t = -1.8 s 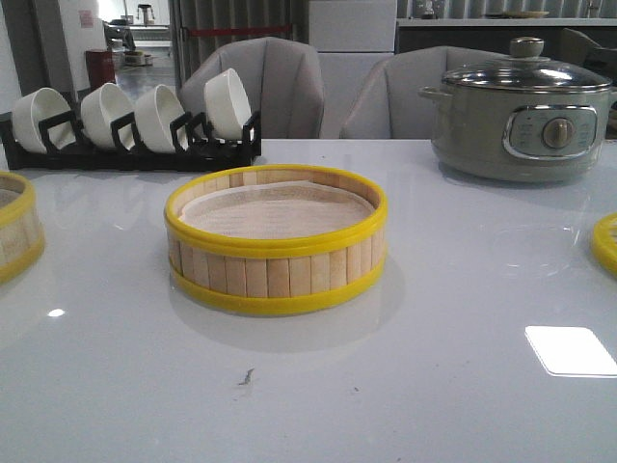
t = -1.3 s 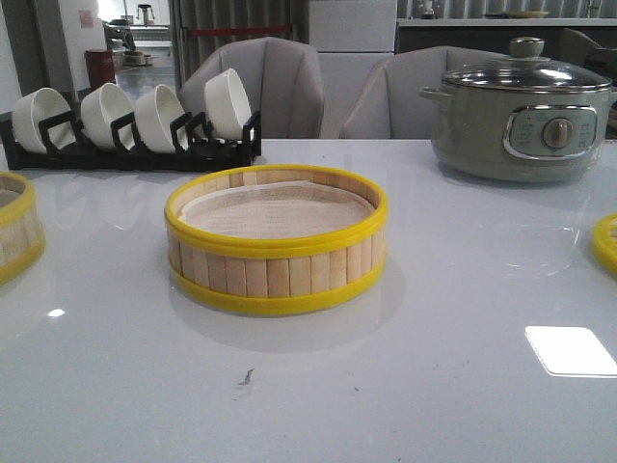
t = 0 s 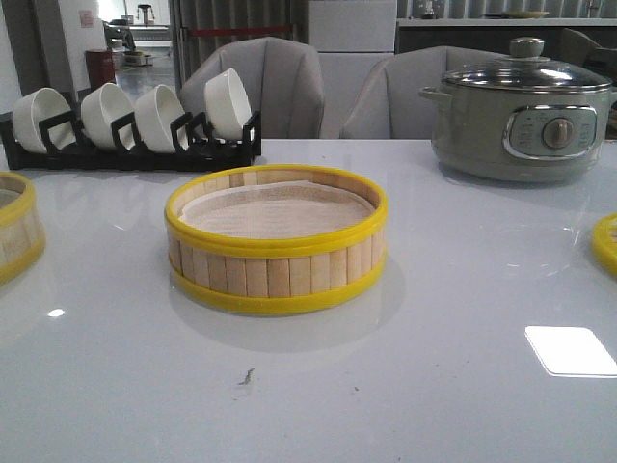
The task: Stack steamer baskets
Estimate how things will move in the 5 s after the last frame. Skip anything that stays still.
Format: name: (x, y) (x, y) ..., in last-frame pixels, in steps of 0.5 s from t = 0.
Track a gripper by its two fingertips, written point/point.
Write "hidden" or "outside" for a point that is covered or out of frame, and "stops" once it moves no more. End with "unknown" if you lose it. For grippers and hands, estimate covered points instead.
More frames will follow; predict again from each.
robot's left gripper: outside outside outside outside outside outside outside outside outside outside outside/(40, 168)

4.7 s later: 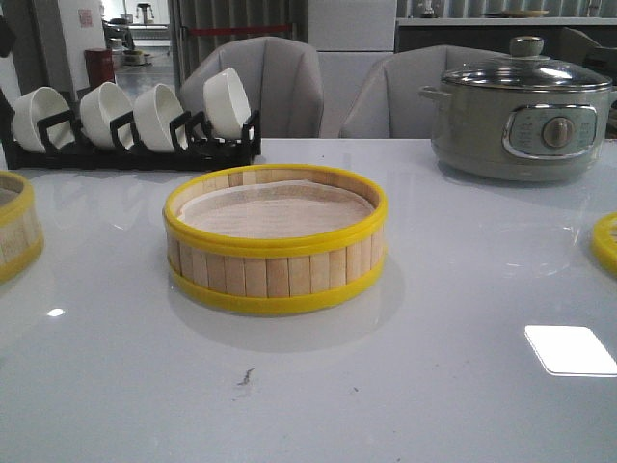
bamboo steamer basket with yellow rims: (17, 227) (17, 227) (17, 227) (29, 215) (182, 148) (250, 167) (266, 181) (269, 182) stops
robot's left gripper: outside/(5, 135) (12, 190)/(57, 187) (29, 241)/(64, 239) (59, 213)/(72, 212) (262, 102)/(275, 102) (359, 178)/(373, 182) (374, 188)/(388, 192) (382, 192)/(396, 196) (380, 185)/(400, 190) (371, 129)/(420, 139) outside

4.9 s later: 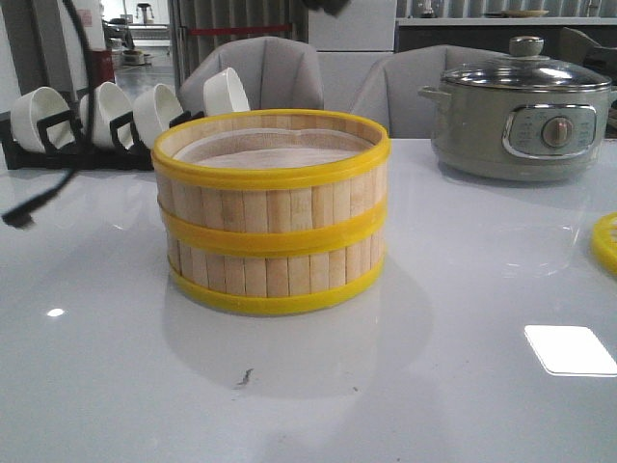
robot's left gripper: (323, 9)/(334, 12) outside outside outside outside stops

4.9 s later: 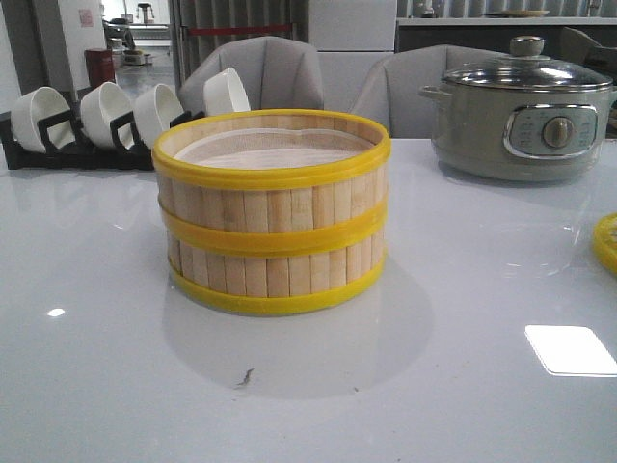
woven steamer lid with yellow rim: (606, 243) (606, 243) (606, 243) (606, 243) (606, 243) (606, 243) (606, 243) (606, 243) (606, 243) (604, 241) (584, 176)

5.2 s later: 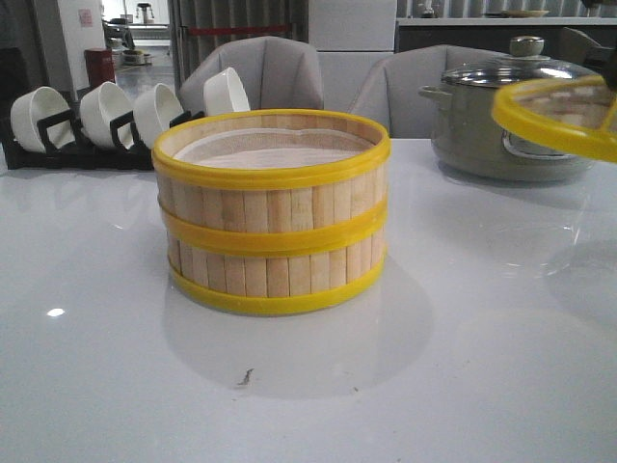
woven steamer lid with yellow rim: (569, 118) (347, 96) (267, 99) (269, 116) (271, 130) (271, 133) stops
robot's right gripper: outside outside (263, 42)/(286, 41) (271, 41)/(295, 40) (268, 52)/(291, 51) (268, 53)/(291, 52) (260, 22)/(305, 21) outside outside outside outside

